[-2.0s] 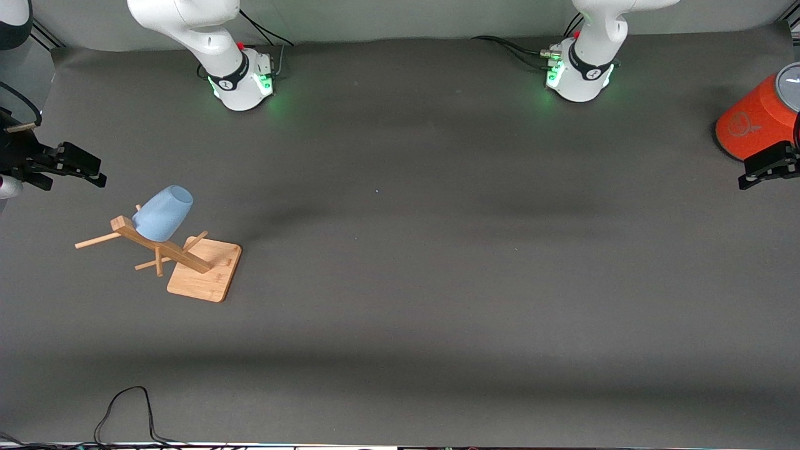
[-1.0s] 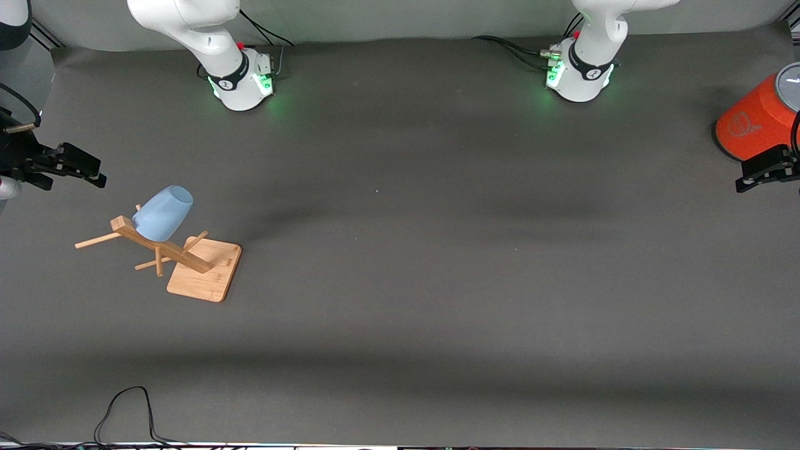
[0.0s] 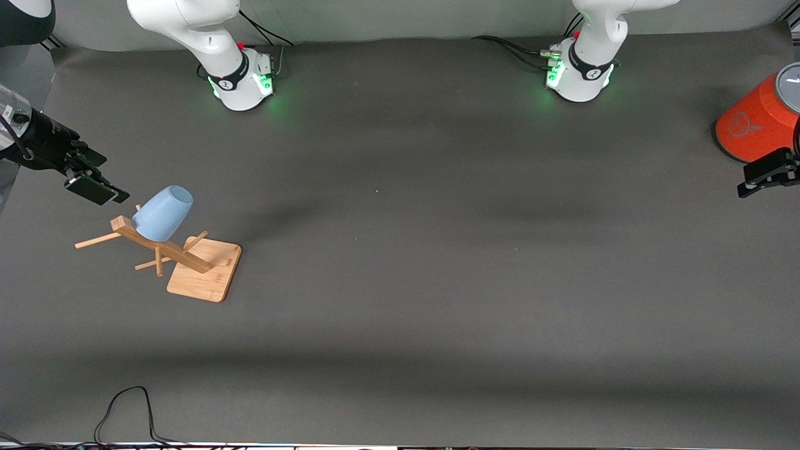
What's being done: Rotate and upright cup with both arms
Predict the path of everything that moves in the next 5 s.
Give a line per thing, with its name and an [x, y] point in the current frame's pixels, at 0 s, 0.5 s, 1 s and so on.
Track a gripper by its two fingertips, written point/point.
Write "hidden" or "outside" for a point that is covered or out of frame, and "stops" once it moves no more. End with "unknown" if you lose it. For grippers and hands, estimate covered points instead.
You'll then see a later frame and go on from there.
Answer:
light blue cup: [164, 212] [164, 212] [165, 214] [165, 215] [166, 216] [167, 212] [179, 198] [217, 180] [274, 173] [330, 182] [386, 190]
robot's left gripper: [742, 193]/outside [743, 197]/outside [743, 198]/outside [743, 198]/outside [743, 198]/outside [743, 198]/outside [744, 199]/outside [744, 199]/outside [745, 200]/outside [743, 200]/outside [722, 204]/[775, 197]
robot's right gripper: [103, 164]/[124, 197] [120, 174]/[139, 207] [146, 198]/[164, 230] [153, 205]/[171, 237] [156, 209]/[171, 235] [156, 206]/[172, 232] [162, 191]/[179, 217] [203, 173]/[221, 199] [275, 160]/[293, 187] [372, 160]/[385, 188] [409, 172]/[411, 201]

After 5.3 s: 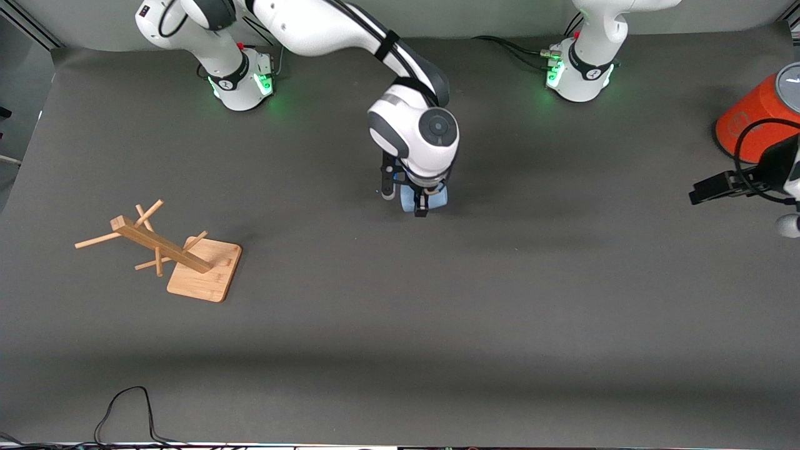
light blue cup: [424, 196] [432, 210] [435, 215] stops
robot's left gripper: [693, 199]/[744, 191] [660, 205]/[709, 197] [652, 228]/[699, 217] [615, 228]/[661, 219] [586, 232]/[631, 224] [530, 234]/[573, 224] [455, 221]/[491, 209] [412, 212]/[443, 199] [410, 205]/[436, 195] [428, 206]/[437, 202] [438, 205]/[441, 204]
robot's right gripper: [417, 184]/[417, 211] [426, 201]/[425, 227] [425, 203]/[423, 232] [429, 204]/[427, 234] [416, 191]/[417, 226] [305, 174]/[323, 213] [159, 168]/[193, 196] [62, 185]/[107, 193] [57, 203]/[104, 204] stops

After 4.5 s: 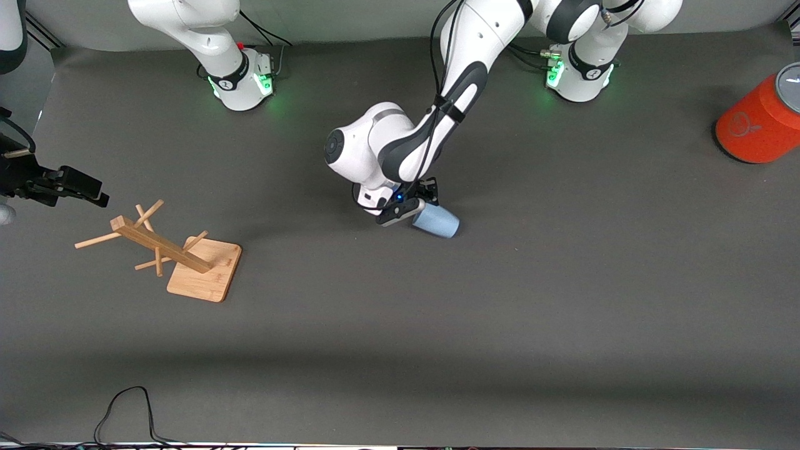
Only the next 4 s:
light blue cup: [436, 220] [435, 221] [435, 213] [436, 206] [436, 198] hidden [436, 205] stops
robot's left gripper: [429, 206]/[436, 203] [439, 204]/[442, 204] [458, 208]/[461, 208] [455, 195]/[458, 195] [447, 193]/[450, 194] [434, 197]/[456, 200] [446, 213]/[484, 215] [564, 252]/[610, 246] [677, 241]/[729, 238]

